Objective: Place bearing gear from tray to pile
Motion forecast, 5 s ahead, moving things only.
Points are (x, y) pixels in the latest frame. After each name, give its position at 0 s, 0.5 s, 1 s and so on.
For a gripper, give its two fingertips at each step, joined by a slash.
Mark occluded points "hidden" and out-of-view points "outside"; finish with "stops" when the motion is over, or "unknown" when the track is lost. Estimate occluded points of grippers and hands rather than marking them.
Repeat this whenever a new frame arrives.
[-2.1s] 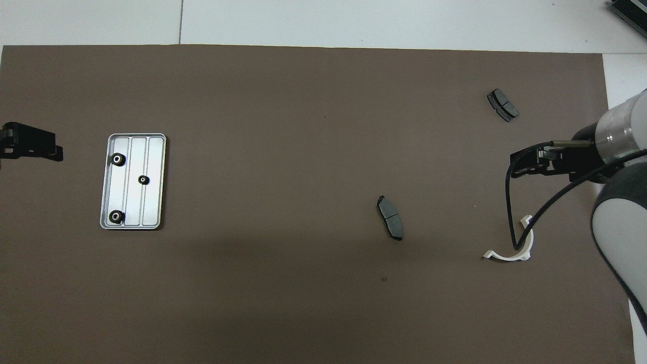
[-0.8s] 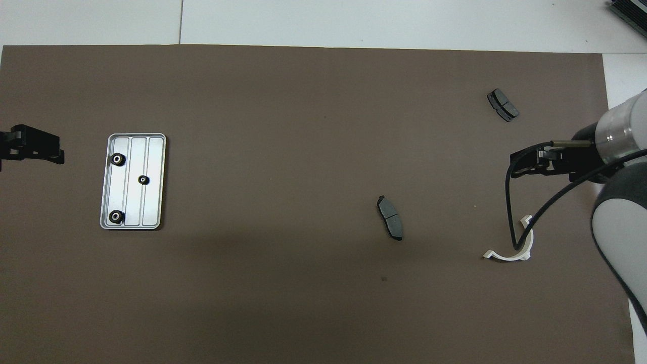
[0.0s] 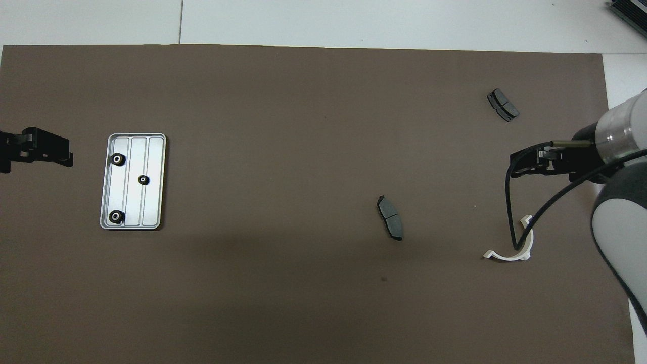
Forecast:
robot's left gripper: (82, 162)/(23, 166) (100, 166)/(41, 167) (103, 165)/(45, 166) (124, 149)/(72, 150) (133, 136)/(89, 136) (136, 142)/(98, 144) (139, 156)/(109, 158) (146, 165)/(119, 167) (150, 177)/(128, 179) (149, 179)/(131, 181) (148, 179)/(135, 180)

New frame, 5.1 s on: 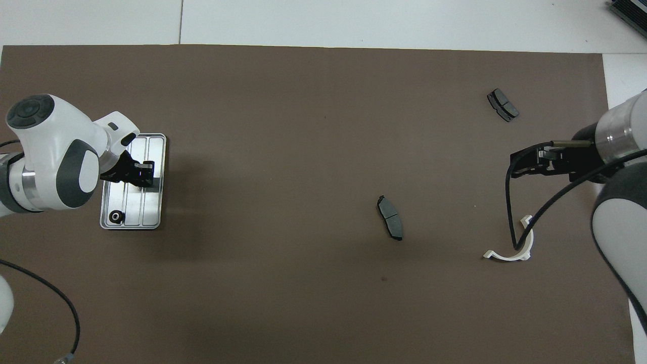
small black bearing gear: (144, 180) (144, 180) (145, 172) (203, 163) hidden hidden hidden (307, 196) stops
robot's left gripper: (148, 179)/(136, 180) (147, 179)/(137, 180) (148, 173)/(138, 174) (196, 158)/(186, 160) (286, 187)/(277, 190) (310, 194)/(301, 197) (319, 190)/(293, 198) (263, 158)/(242, 167) (185, 163)/(164, 166) (130, 159)/(108, 161) (123, 148)/(101, 153)
robot's right gripper: (570, 175)/(515, 172) (570, 175)/(515, 172) (569, 175)/(515, 172) (566, 175)/(512, 172) (568, 172)/(513, 168) (564, 165)/(511, 162) (533, 162)/(483, 160) (458, 163)/(413, 158) (377, 180)/(338, 175) (348, 188)/(311, 183) (329, 197)/(295, 192)

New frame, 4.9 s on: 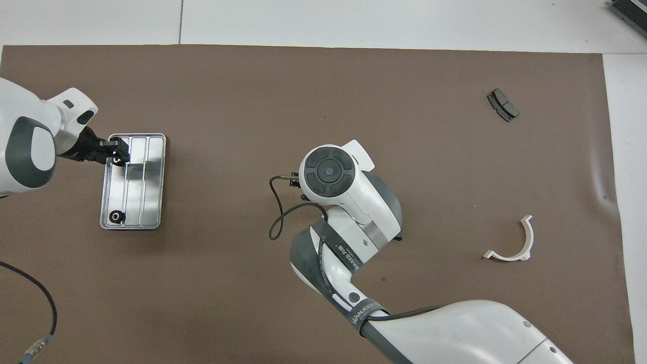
small black bearing gear: (307, 196) hidden hidden hidden hidden hidden hidden hidden hidden hidden (468, 145)
large black bearing gear: (118, 159) (118, 159) (118, 159) (122, 159) (124, 159) (126, 156) (148, 148) (186, 150) hidden (281, 189) (281, 189)
robot's left gripper: (121, 148)/(99, 152) (126, 152)/(105, 157) (130, 154)/(110, 160) (137, 153)/(119, 158) (133, 154)/(121, 158) (133, 155)/(121, 158) (160, 144)/(147, 148) (248, 163)/(236, 170) (286, 183)/(275, 191) (290, 172)/(265, 191) (231, 161)/(205, 173)
robot's right gripper: (331, 195)/(297, 190) (324, 195)/(297, 191) (320, 196)/(300, 194) (315, 193)/(307, 192) (351, 168)/(342, 166) (419, 167)/(410, 167) (482, 166)/(473, 167) (485, 160)/(476, 161) (476, 144)/(467, 145) (481, 139)/(459, 141) (456, 138)/(421, 138)

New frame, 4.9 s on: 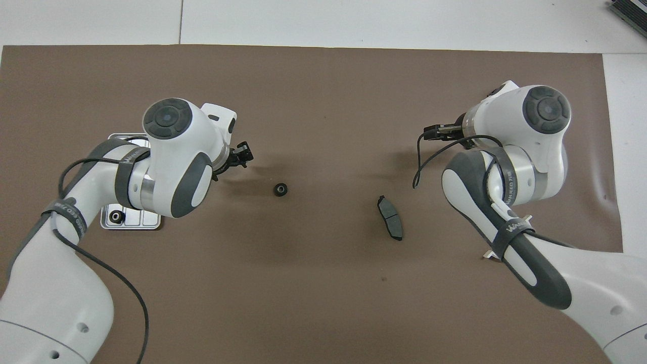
large black bearing gear: (116, 216) (116, 216) (116, 216) (116, 216) (116, 216) (116, 216) (117, 216) (118, 216) (121, 216) (131, 208) (149, 189)
robot's left gripper: (242, 163)/(216, 175) (171, 161)/(143, 165) (137, 179)/(111, 178) (133, 199)/(108, 198) (123, 207)/(98, 208) (130, 211)/(105, 215) (128, 211)/(107, 216) (127, 212)/(111, 215) (129, 212)/(116, 214) (136, 207)/(123, 209) (187, 182)/(173, 186)
robot's right gripper: (466, 136)/(431, 136) (386, 157)/(350, 151) (333, 177)/(298, 167) (310, 188)/(277, 176) (298, 201)/(267, 190) (293, 191)/(274, 184) (291, 189)/(277, 184) (302, 182)/(290, 178) (362, 173)/(349, 170) (420, 196)/(406, 195) (448, 212)/(435, 213)

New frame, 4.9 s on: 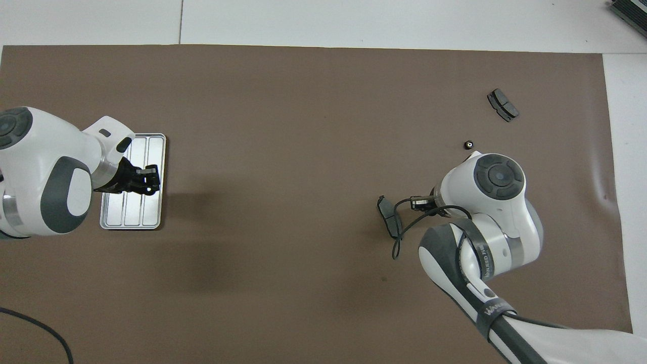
large black bearing gear: (149, 189) hidden hidden (288, 204) (288, 204) (288, 204) (288, 204) hidden hidden hidden hidden
robot's left gripper: (161, 183)/(147, 186) (264, 200)/(250, 206) (295, 198)/(282, 204) (302, 181)/(279, 192) (239, 148)/(211, 160) (179, 137)/(144, 148) (110, 126)/(60, 142) (90, 136)/(34, 150) (99, 149)/(46, 162) stops
robot's right gripper: (440, 208)/(427, 208) (449, 219)/(436, 221) (451, 211)/(419, 212) (419, 192)/(383, 188) (365, 183)/(329, 175) (317, 187)/(283, 177) (307, 198)/(273, 189) (306, 207)/(276, 200) (298, 204)/(285, 201) (320, 200)/(307, 197) (391, 194)/(378, 194)

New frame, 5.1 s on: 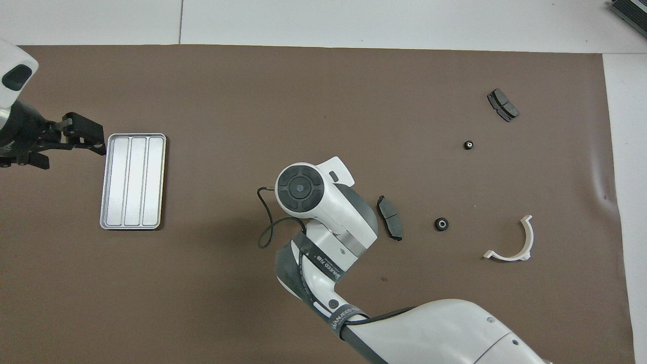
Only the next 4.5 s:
robot's left gripper: (100, 142)/(47, 155) (99, 144)/(45, 150) (103, 145)/(49, 151) (101, 145)/(47, 151) (110, 146)/(57, 151) (110, 145)/(57, 151) (110, 144)/(57, 150) stops
robot's right gripper: (400, 195)/(387, 195) (464, 199)/(450, 201) (508, 200)/(494, 202) (517, 201)/(502, 203) (535, 192)/(498, 195) (524, 178)/(478, 176) (552, 163)/(497, 160) (558, 173)/(503, 170) stops

